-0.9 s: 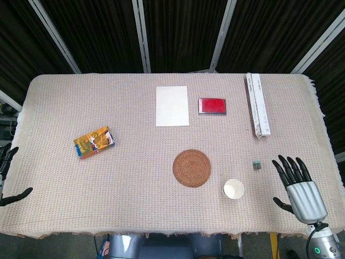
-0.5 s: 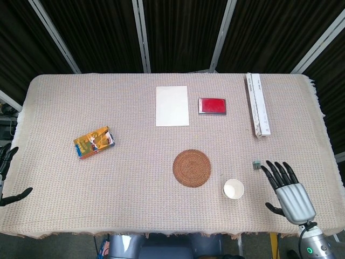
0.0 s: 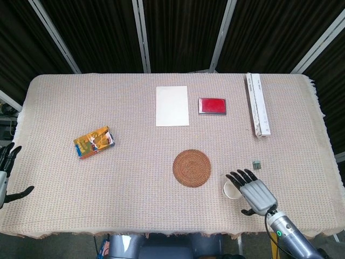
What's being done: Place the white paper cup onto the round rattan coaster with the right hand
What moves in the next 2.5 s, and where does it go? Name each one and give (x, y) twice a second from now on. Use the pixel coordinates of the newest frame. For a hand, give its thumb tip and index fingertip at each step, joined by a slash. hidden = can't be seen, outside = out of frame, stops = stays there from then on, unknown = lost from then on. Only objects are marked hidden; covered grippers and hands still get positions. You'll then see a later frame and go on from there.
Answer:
white paper cup: (233, 189) (230, 189) (209, 176) (196, 167) (196, 166) (195, 164)
right robot hand: (242, 211)/(226, 175) (234, 197)/(226, 178) (213, 184)/(206, 165) (205, 177)/(197, 155) (218, 181)/(207, 152) (230, 185)/(217, 148)

